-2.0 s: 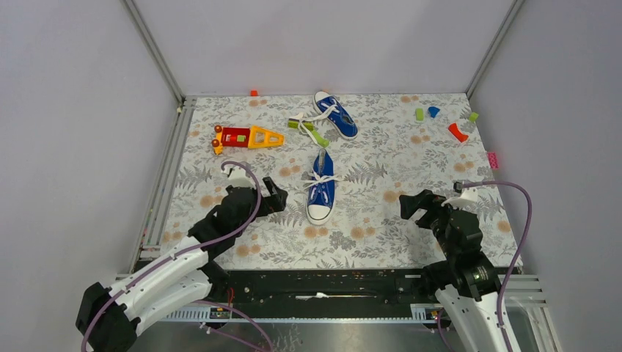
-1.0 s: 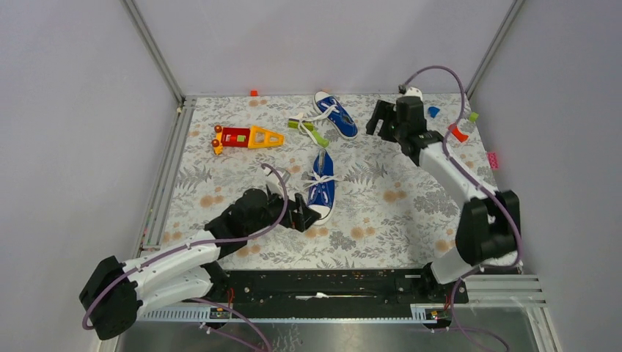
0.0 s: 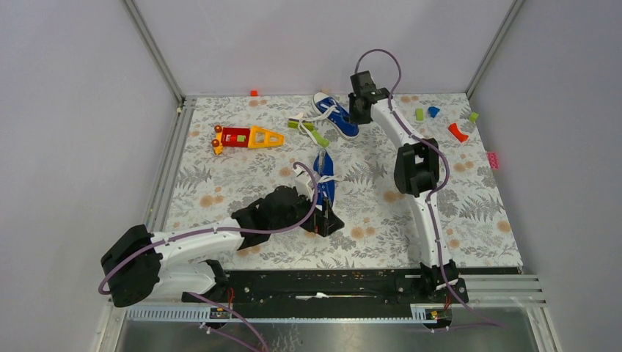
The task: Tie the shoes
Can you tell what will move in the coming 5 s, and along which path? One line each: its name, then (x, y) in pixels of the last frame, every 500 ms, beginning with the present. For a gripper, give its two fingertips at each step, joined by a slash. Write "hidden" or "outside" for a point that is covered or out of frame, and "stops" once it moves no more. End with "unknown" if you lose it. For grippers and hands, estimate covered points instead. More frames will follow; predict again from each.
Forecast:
blue sneaker with white laces: (335, 115) (353, 141) (411, 176) (419, 180) (381, 173) (363, 150) (358, 136) (355, 134) (354, 137) (351, 159) (340, 190)
blue sneaker with white laces: (321, 187) (321, 187) (321, 187) (299, 177) (257, 159) (246, 157) (241, 157) stops
red and yellow toy: (247, 138) (247, 138) (247, 138) (239, 137) (224, 135) (218, 135) stops
robot's left gripper: (324, 214)/(344, 224) (327, 215)/(348, 224) (355, 213)/(378, 220) (325, 182)/(349, 179) (262, 172)/(283, 161) (289, 178)/(308, 179) (310, 175)/(327, 189) (335, 171)/(353, 187) (348, 170)/(352, 174) (338, 183)/(338, 183) (328, 200)/(328, 200)
robot's right gripper: (354, 123)/(359, 123) (372, 139)/(372, 139) (427, 171)/(427, 171) (441, 172)/(441, 172) (387, 167)/(387, 167) (386, 125)/(386, 125) (378, 110)/(378, 110) (377, 106)/(377, 106) (376, 104)/(376, 104) (370, 121)/(370, 121) (340, 147)/(340, 147)

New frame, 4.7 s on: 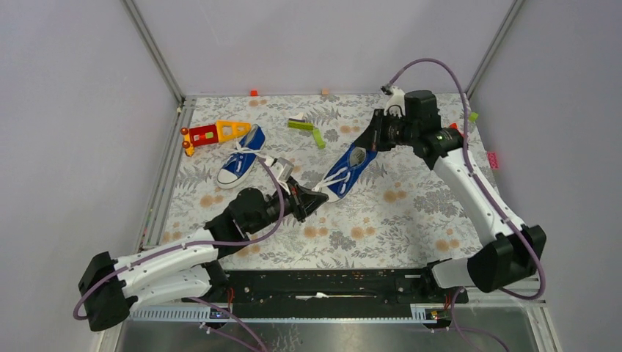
blue sneaker with white laces: (349, 170) (331, 210) (325, 230) (334, 213) (332, 193) (327, 179) (330, 175) stops
robot's left gripper: (328, 196)/(328, 196) (335, 201)/(335, 201) (351, 201)/(351, 201) (349, 175)/(349, 175) (340, 153)/(340, 153) (339, 143)/(339, 143) (338, 144)/(339, 144) (335, 149)/(336, 150) (334, 150)/(335, 150) (329, 159)/(332, 159) (317, 176)/(319, 176)
robot's right gripper: (355, 143)/(355, 143) (323, 139)/(338, 137) (356, 174)/(375, 173) (360, 191)/(376, 193) (342, 177)/(352, 180) (335, 179)/(342, 182) (338, 181)/(344, 182) (337, 166)/(345, 165) (330, 159)/(341, 157) (331, 148)/(339, 147) (346, 148)/(351, 148)

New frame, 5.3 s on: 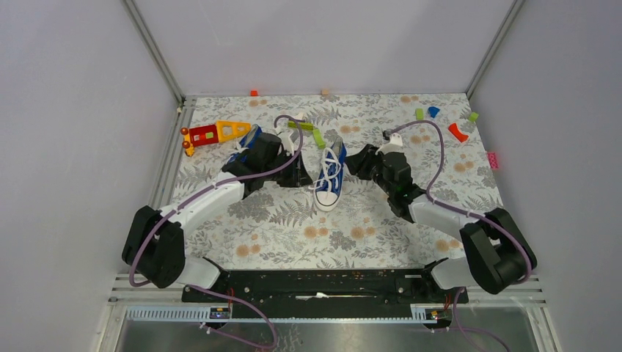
robot's left gripper: (306, 181)/(312, 182) (312, 170)/(321, 170) (319, 164)/(328, 165) (324, 162)/(324, 162) (321, 164)/(321, 164) (321, 168)/(321, 168) (320, 169)/(320, 169) (318, 169)/(319, 169) (315, 169)/(316, 169) stops
robot's right gripper: (345, 158)/(353, 159) (340, 168)/(349, 168) (334, 170)/(339, 170) (338, 164)/(338, 164) (334, 170)/(340, 170) (323, 173)/(330, 173) (319, 173)/(320, 173) (328, 152)/(328, 152) (334, 146)/(335, 146) (346, 158)/(356, 157) (338, 170)/(347, 170)

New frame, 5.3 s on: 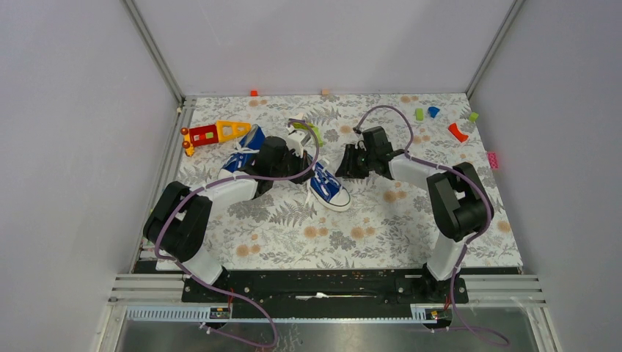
robot's right gripper: (336, 175)/(342, 175) (339, 183)/(339, 183) (349, 193)/(349, 193) (340, 195)/(340, 195) (335, 145)/(335, 145) (319, 155)/(319, 155) (317, 166)/(317, 166) (314, 160)/(314, 160) (311, 151)/(311, 151) (314, 157)/(314, 157) (311, 152)/(311, 152)

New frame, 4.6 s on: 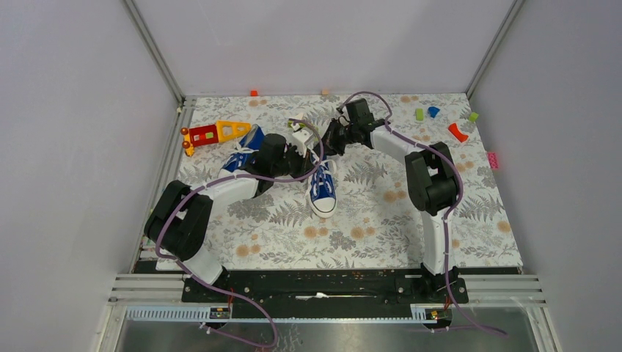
robot's right gripper: (312, 153)/(312, 153) (312, 152)/(312, 152) (313, 149)/(313, 149) (319, 163)/(319, 163) (318, 164)/(318, 164) (320, 175)/(320, 175) (319, 186)/(319, 186) (320, 182)/(329, 184) (324, 166)/(339, 169) (331, 189)/(343, 189) (326, 184)/(333, 182)

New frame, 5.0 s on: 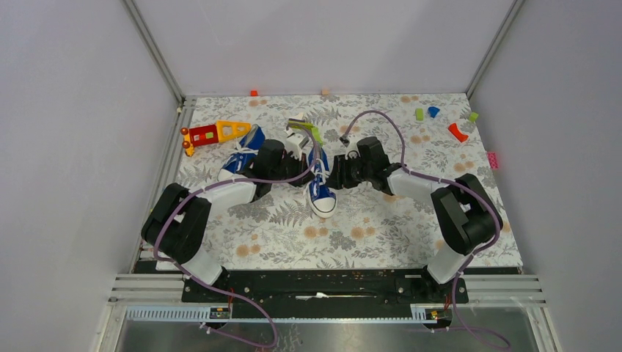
robot's left gripper: (314, 176)/(315, 176) (306, 174)/(315, 177) (298, 179)/(310, 184) (314, 177)/(317, 178) (315, 172)/(315, 172) (304, 163)/(304, 163) (302, 159)/(302, 159) (302, 157)/(303, 157) (307, 157)/(307, 157) (311, 161)/(311, 161) (311, 161)/(311, 161)
robot's right gripper: (326, 184)/(333, 183) (332, 185)/(332, 185) (330, 178)/(330, 178) (328, 181)/(333, 180) (333, 198)/(342, 196) (336, 191)/(336, 191) (329, 188)/(338, 185) (331, 186)/(331, 186) (329, 175)/(329, 175) (324, 162)/(324, 162) (324, 158)/(324, 158)

